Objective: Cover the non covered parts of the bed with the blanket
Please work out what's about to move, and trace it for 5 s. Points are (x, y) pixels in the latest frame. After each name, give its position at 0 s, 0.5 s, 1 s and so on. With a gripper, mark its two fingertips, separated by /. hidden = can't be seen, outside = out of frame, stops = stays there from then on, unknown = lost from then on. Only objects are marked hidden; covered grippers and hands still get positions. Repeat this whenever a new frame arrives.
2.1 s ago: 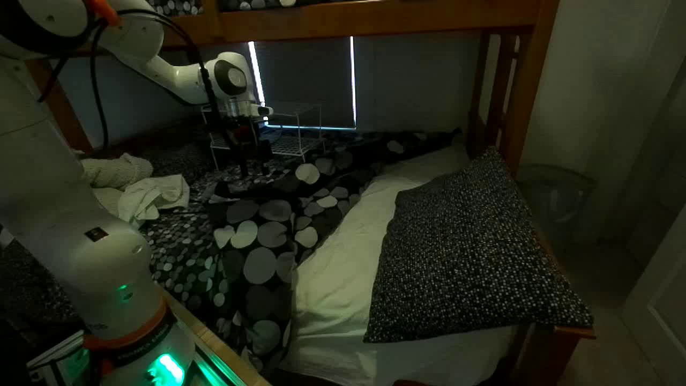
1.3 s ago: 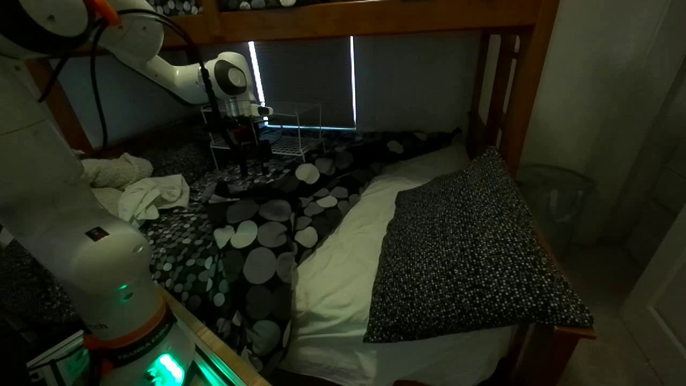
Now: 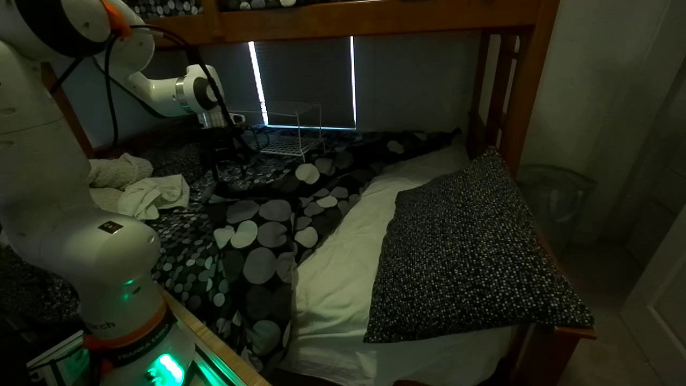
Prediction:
gripper: (245, 176)/(219, 179) (255, 169)/(230, 176) (249, 177)/(225, 183) (230, 181)/(207, 185) (224, 190)/(212, 192) (218, 192)/(217, 192) (228, 189)/(226, 189) (234, 206)/(232, 206) (246, 200)/(244, 200) (246, 199)/(244, 199) (281, 191)/(280, 190)

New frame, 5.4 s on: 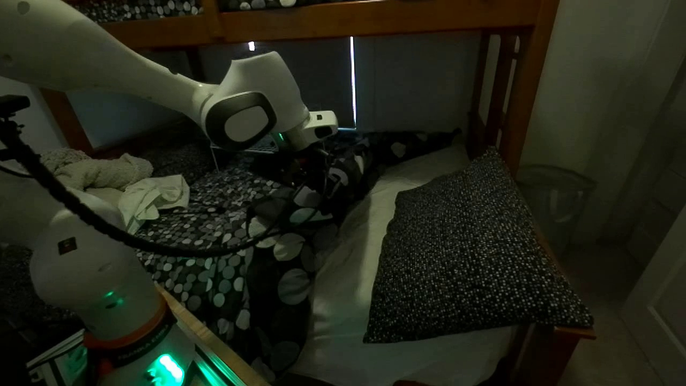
black polka-dot blanket: (256, 226) (270, 230) (279, 234) (287, 238) (293, 241) (297, 242) stops
gripper: (333, 204)/(332, 203) (388, 254)/(387, 253) (392, 255)/(390, 254) (458, 255)/(456, 253) (513, 309)/(511, 307) (547, 338)/(538, 330) (551, 357)/(517, 329) (504, 323)/(465, 297) (460, 296)/(422, 278) (447, 260)/(408, 255) (412, 209)/(376, 210)

